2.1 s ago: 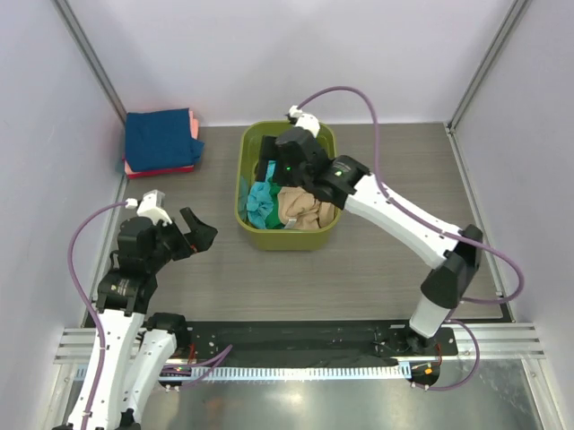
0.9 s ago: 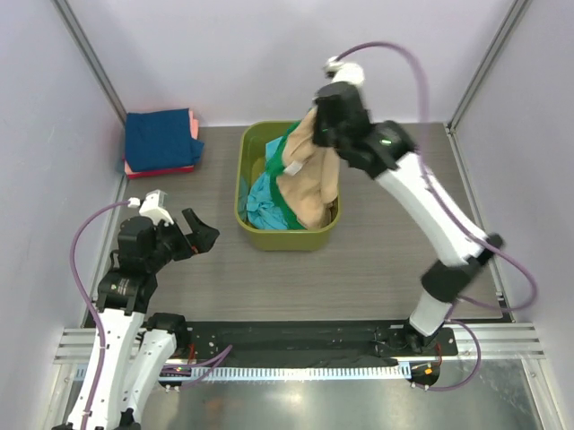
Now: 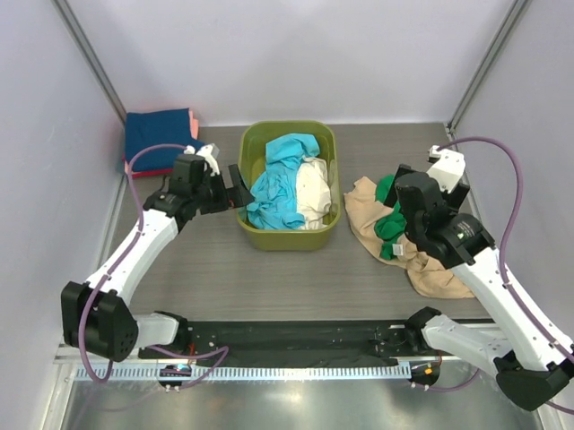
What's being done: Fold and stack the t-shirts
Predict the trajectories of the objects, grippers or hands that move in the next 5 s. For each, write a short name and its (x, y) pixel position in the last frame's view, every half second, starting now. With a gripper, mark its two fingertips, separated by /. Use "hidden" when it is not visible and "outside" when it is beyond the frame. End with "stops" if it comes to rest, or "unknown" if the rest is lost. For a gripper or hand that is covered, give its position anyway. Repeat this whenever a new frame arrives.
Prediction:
green t-shirt: (397, 215) (397, 215) (397, 215) (398, 210) (365, 142) (330, 133) (318, 177) (320, 173) (323, 164) (318, 152) (302, 181)
robot's right gripper: (400, 190)/(437, 203) (385, 194)/(408, 203) (382, 182)/(393, 185) (392, 182)/(393, 182) (354, 39)/(354, 39) (303, 116)/(305, 117) (342, 158)/(372, 165) (357, 197)/(382, 206) (354, 183)/(354, 183) (300, 97)/(300, 97) (279, 157)/(300, 156)

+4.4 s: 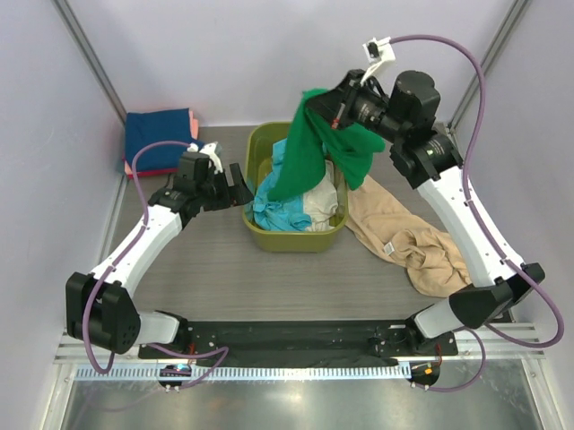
green t-shirt: (320, 148) (304, 177) (279, 206) (185, 240) (152, 251) (120, 261) stops
olive green plastic bin: (295, 186) (294, 188) (280, 193) (181, 224) (151, 233) (121, 243) stops
turquoise t-shirt: (286, 184) (287, 183) (275, 185) (174, 213) (153, 218) (133, 223) stops
cream t-shirt: (320, 195) (319, 195) (306, 197) (208, 218) (183, 229) (159, 239) stops
robot's left gripper: (228, 201)/(253, 196) (229, 202)/(251, 197) (241, 207)/(243, 207) (124, 237)/(155, 228) (125, 224)/(164, 212) (154, 204)/(188, 192) (242, 193)/(269, 191) (272, 183)/(296, 188) (291, 162)/(314, 167) (267, 162)/(293, 165) (244, 169)/(273, 170)
robot's right gripper: (309, 100)/(309, 100) (275, 152)/(293, 151) (336, 127)/(368, 127) (316, 186)/(343, 191) (234, 228)/(257, 228) (188, 263)/(205, 255) (314, 160)/(341, 161) (335, 198)/(366, 198) (338, 199)/(370, 198) (352, 190)/(382, 195) (355, 177)/(378, 182)

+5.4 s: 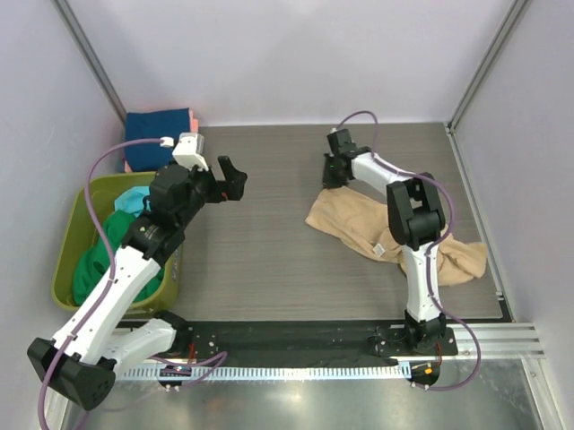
tan t-shirt: (395, 236) (327, 220) (326, 219) (326, 219) (326, 219) (326, 219) (327, 219) (326, 205) (312, 161) (299, 218) (332, 212)
robot's left gripper: (213, 174)/(245, 174) (203, 189)/(236, 187) (230, 210)/(259, 204) (232, 231)/(260, 224) (239, 211)/(265, 202) (238, 210)/(264, 202) (250, 203)/(261, 199) (258, 176)/(258, 176) (199, 131)/(200, 131) (149, 162)/(149, 163) (195, 119)/(196, 119)
robot's right gripper: (324, 188)/(324, 188) (256, 167)/(278, 165) (355, 197)/(369, 201) (346, 190)/(369, 196) (394, 183)/(418, 195) (386, 180)/(400, 187) (389, 185)/(389, 185) (393, 154)/(393, 154) (452, 94)/(452, 94) (526, 121)/(526, 121) (460, 21)/(460, 21)

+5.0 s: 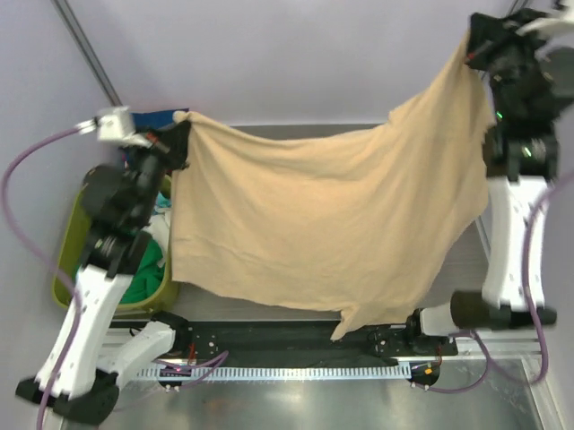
tan t-shirt: (332, 211) (328, 228) (326, 237) (327, 225) (329, 196) (329, 196) (329, 196) (329, 196) (329, 196) (328, 195) (328, 190)
robot's left gripper: (188, 120)/(189, 120) (206, 174)/(231, 163) (217, 199)/(241, 189) (234, 199)/(256, 189) (231, 155)/(251, 144) (208, 162)/(233, 148) (207, 245)/(229, 230) (207, 252)/(227, 236) (213, 256)/(232, 245) (227, 241)/(227, 241) (218, 228)/(218, 228)
robot's right gripper: (473, 17)/(473, 17) (381, 128)/(406, 137) (382, 165)/(408, 176) (375, 187)/(400, 198) (366, 143)/(388, 154) (396, 148)/(422, 165) (398, 256)/(415, 281) (402, 274)/(403, 276) (403, 263)/(403, 263) (407, 254)/(407, 254) (421, 241)/(421, 242)

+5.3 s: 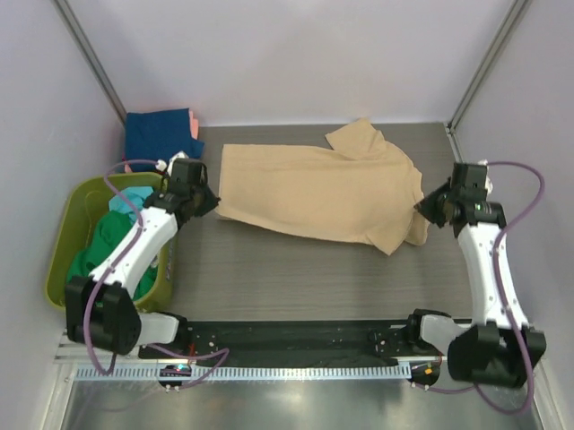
tan t-shirt: (328, 187) (327, 181) (326, 179) (326, 179) (326, 175) (326, 167) (326, 211) (329, 219) stops
robot's left gripper: (215, 203)/(215, 203) (219, 169)/(226, 163) (208, 201)/(228, 185) (213, 220)/(231, 205) (231, 204)/(231, 203) (215, 179)/(215, 178) (219, 249)/(220, 248) (205, 237)/(223, 221) (177, 221)/(203, 211) (172, 231)/(198, 222) (173, 231)/(198, 222)
robot's right gripper: (418, 208)/(418, 208) (399, 146)/(411, 160) (407, 181)/(428, 201) (405, 212)/(422, 231) (411, 212)/(411, 212) (428, 190)/(428, 190) (429, 244)/(431, 246) (419, 200)/(435, 222) (367, 129)/(391, 137) (350, 146)/(372, 149) (353, 141)/(358, 142)

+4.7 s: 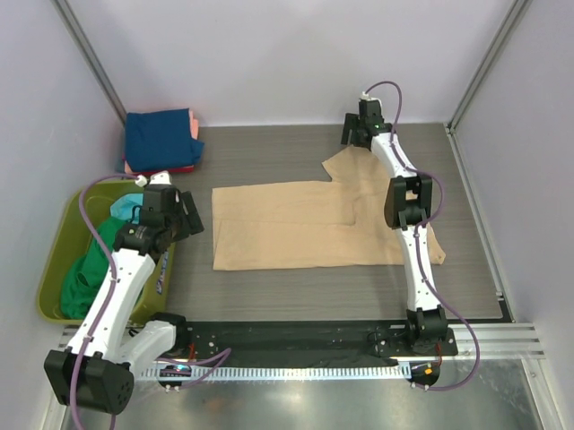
tan t-shirt: (330, 220) (330, 220) (330, 221) (330, 221) (330, 222) (330, 222) (330, 223) (327, 229) (326, 232) stops
robot's left gripper: (173, 231)/(198, 223) (175, 231)/(200, 222) (207, 196)/(227, 189) (205, 196)/(220, 190) (213, 189)/(220, 186) (220, 188)/(220, 188) (215, 182)/(215, 182) (211, 199)/(211, 198) (208, 213)/(209, 213) (202, 213)/(218, 203) (243, 229)/(259, 225)
robot's right gripper: (345, 142)/(366, 144) (355, 141)/(355, 141) (362, 153)/(362, 153) (359, 158)/(359, 158) (357, 163)/(357, 163) (361, 164)/(361, 164) (368, 160)/(368, 160) (392, 185)/(392, 185) (416, 215)/(416, 215) (410, 224)/(431, 247) (373, 220)/(394, 238)

